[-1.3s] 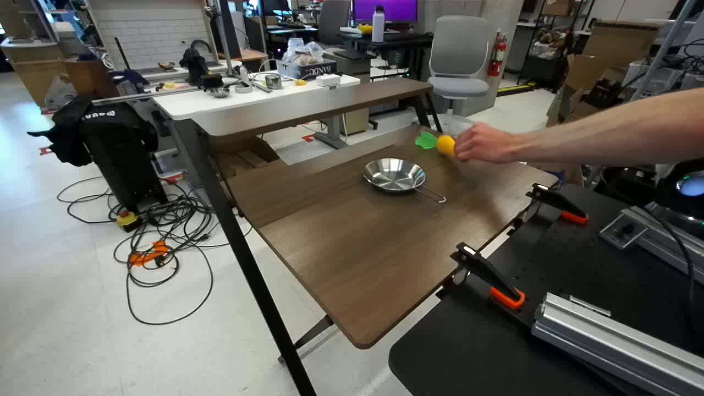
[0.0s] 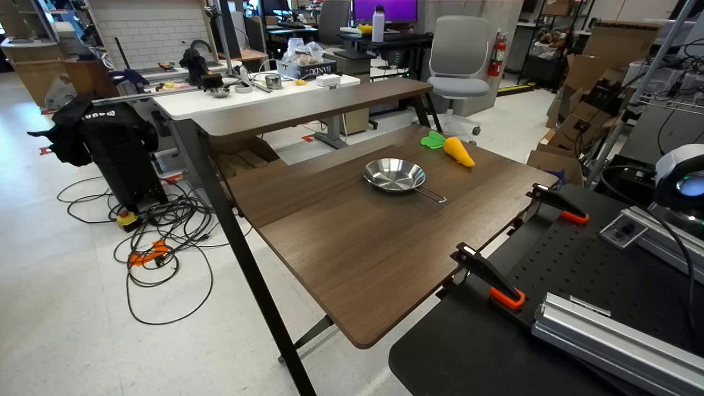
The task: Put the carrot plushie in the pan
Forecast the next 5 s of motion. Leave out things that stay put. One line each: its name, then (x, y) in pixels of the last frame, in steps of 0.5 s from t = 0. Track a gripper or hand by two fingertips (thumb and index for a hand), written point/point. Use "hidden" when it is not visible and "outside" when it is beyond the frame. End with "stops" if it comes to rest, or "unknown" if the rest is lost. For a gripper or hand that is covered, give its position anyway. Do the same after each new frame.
gripper: outside outside outside outside outside (582, 17)/(553, 21) (556, 66)/(526, 72) (534, 98)/(503, 105) (512, 113)/(483, 122) (491, 122)/(464, 131) (479, 135)/(453, 145)

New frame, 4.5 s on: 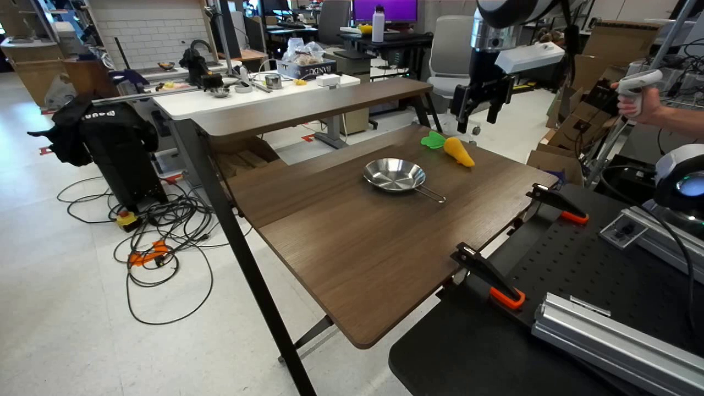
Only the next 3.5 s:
orange carrot plushie with green leaves: (451, 148) (451, 148) (447, 146) (438, 140) (429, 134) (417, 130) (405, 136) (400, 156)
human hand: (635, 80)/(614, 85) (631, 91)/(610, 96) (637, 90)/(616, 95) (658, 74)/(637, 78) (679, 57)/(659, 61) (689, 52)/(667, 56) (679, 61)/(656, 66) (677, 64)/(653, 69)
gripper: (490, 122)/(463, 132) (478, 136)/(452, 146) (468, 148)/(449, 156) (457, 152)/(452, 155) (444, 145)/(441, 146) (423, 133)/(420, 135) (412, 141)/(409, 143) (413, 149)/(401, 155)

